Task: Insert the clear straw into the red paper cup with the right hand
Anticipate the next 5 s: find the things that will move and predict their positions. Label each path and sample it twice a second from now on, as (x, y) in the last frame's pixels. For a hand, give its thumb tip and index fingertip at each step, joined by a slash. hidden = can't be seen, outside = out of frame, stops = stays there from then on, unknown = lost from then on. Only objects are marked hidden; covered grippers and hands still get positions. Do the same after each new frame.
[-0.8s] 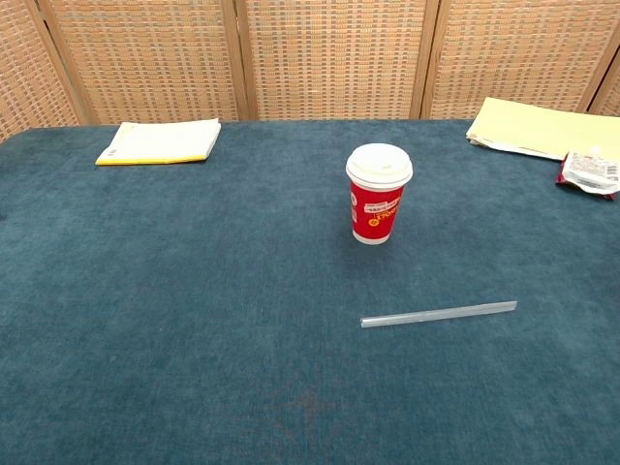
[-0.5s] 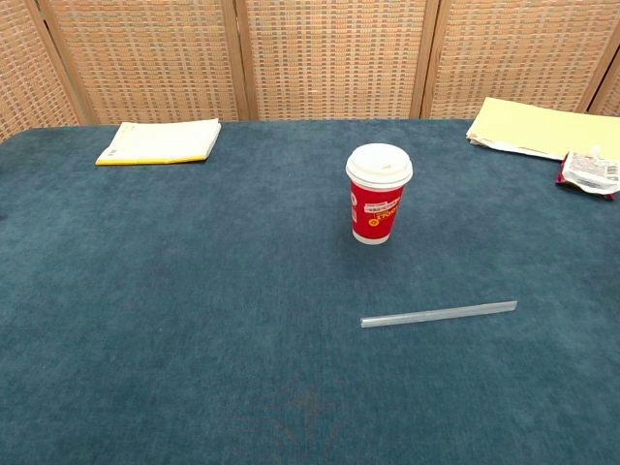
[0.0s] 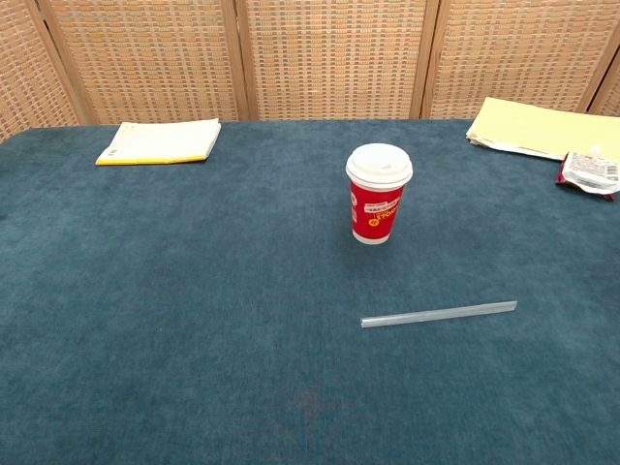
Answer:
clear plastic straw: (439, 314) (439, 314) (439, 314) (439, 314) (439, 314) (439, 314) (439, 314) (439, 314) (440, 314) (445, 308) (460, 236)
right robot hand: outside outside (618, 225)/(613, 175) (475, 276)/(467, 235) (439, 298)/(432, 264) (415, 313)/(410, 286) (411, 321)/(409, 297) (411, 326)/(412, 306) (412, 325)/(415, 310) (418, 314)/(421, 304) (437, 233)/(441, 224)

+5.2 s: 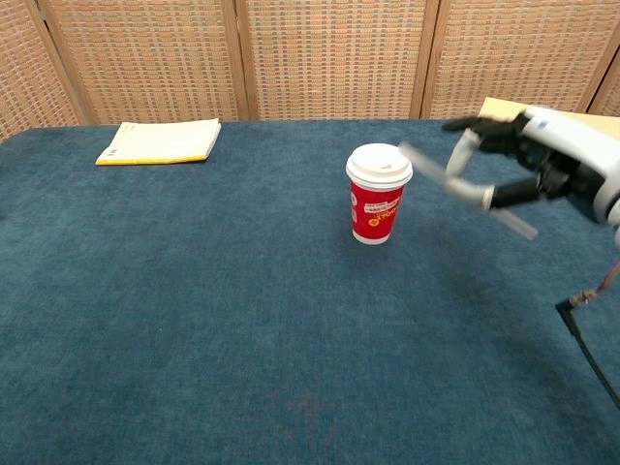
clear plastic straw: (468, 191) (486, 62) (448, 40) (399, 62) (377, 70) (376, 73) (375, 78) (375, 86) (374, 95) (372, 125) (381, 178)
right robot hand: (447, 183)/(451, 174) (480, 31)/(485, 29) (444, 0)/(447, 0) (394, 22)/(396, 20) (371, 37)/(374, 34) (369, 40)/(373, 38) (369, 47)/(372, 45) (368, 56)/(372, 54) (368, 61)/(371, 58) (366, 65)/(367, 60) (365, 64)/(364, 57)

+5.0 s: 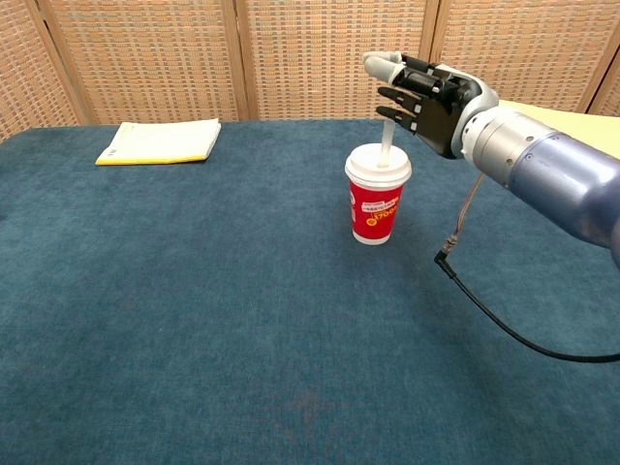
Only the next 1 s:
right robot hand: (365, 64)/(364, 57) (409, 44)/(405, 30) (555, 141)/(554, 34)

